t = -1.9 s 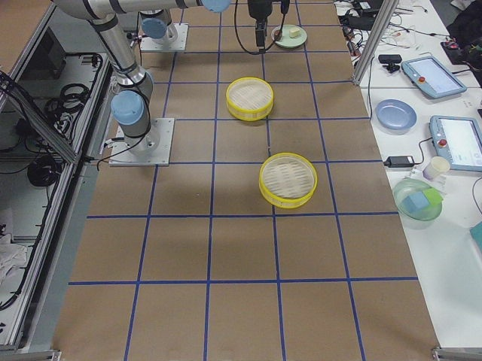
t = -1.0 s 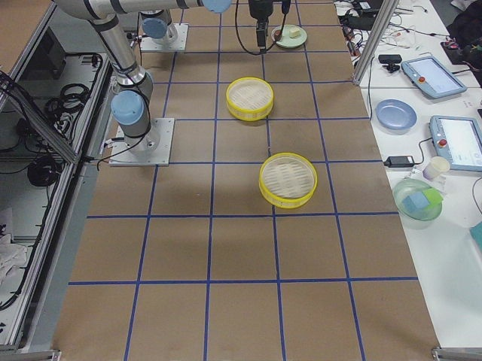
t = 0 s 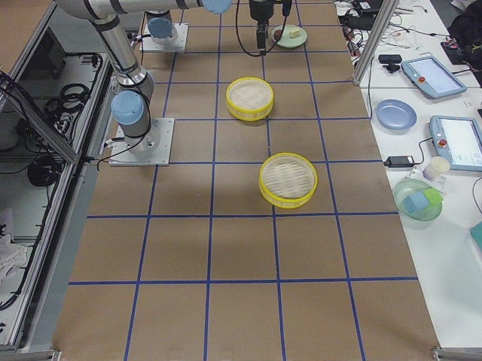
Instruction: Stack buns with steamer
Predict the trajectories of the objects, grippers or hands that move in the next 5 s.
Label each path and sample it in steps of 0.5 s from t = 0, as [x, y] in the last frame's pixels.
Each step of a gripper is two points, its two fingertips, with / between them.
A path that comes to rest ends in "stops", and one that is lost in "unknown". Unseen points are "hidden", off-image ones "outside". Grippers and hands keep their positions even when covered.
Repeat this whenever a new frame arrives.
yellow steamer tray: [288, 180] [288, 180] [288, 180] [288, 180] [287, 180] [282, 182] [276, 178] [268, 156] [260, 135] [256, 118] [255, 107]
left gripper: [262, 56]/[262, 50] [276, 84]/[276, 78] [285, 122]/[285, 116] [291, 166]/[291, 159] [295, 204]/[296, 196] [291, 207]/[292, 202] [286, 205]/[286, 201] [276, 181]/[277, 177] [267, 157]/[268, 153] [260, 137]/[261, 133] [257, 124]/[257, 121]
right gripper: outside [297, 31]/[291, 28] [297, 32]/[291, 29] [299, 33]/[293, 30] [300, 33]/[294, 30] [298, 30]/[294, 26] [294, 31]/[290, 28] [277, 50]/[273, 47] [261, 69]/[256, 66] [257, 70]/[251, 67] [260, 63]/[254, 60]

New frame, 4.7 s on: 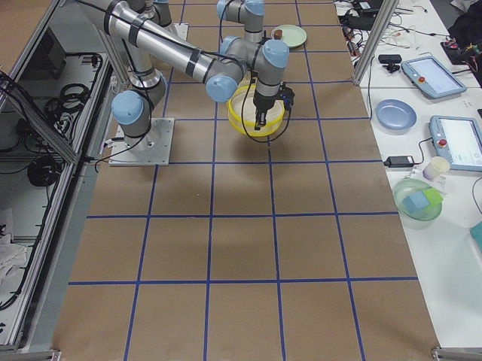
yellow steamer tray: [255, 111] [255, 104] [254, 97] [253, 92] [251, 90] stops
left gripper: [258, 129]/[258, 126] [256, 121]/[257, 118] [255, 114]/[255, 111] [253, 109]/[254, 106] [252, 107]/[252, 104] [250, 105]/[251, 101] [252, 104]/[252, 101] [253, 103]/[254, 100] [253, 105]/[253, 101] [254, 104]/[254, 100] [260, 95]/[261, 91]
right gripper: [255, 71]/[249, 68] [262, 59]/[256, 56] [269, 48]/[263, 45] [275, 40]/[270, 37] [280, 35]/[277, 31] [285, 30]/[284, 26] [282, 35]/[280, 30] [279, 39]/[278, 34] [282, 35]/[281, 30] [284, 32]/[282, 27] [278, 37]/[275, 33]

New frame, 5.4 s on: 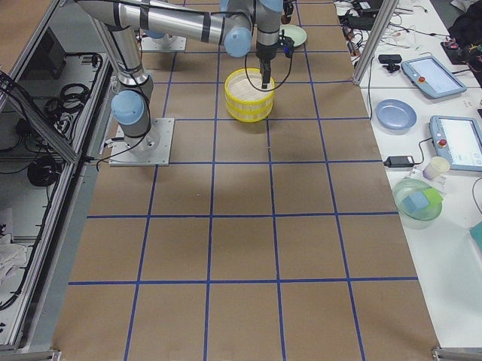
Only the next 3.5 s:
brown bun: hidden hidden [253, 64] [256, 72] [258, 78] stops
left gripper: [265, 89]/[265, 83] [263, 72]/[263, 67] [260, 56]/[260, 51] [259, 52]/[259, 48] stops
right gripper: [273, 41]/[270, 38] [266, 52]/[261, 49] [258, 63]/[253, 60] [254, 68]/[247, 63] [256, 57]/[249, 51] [263, 36]/[258, 32] outside outside

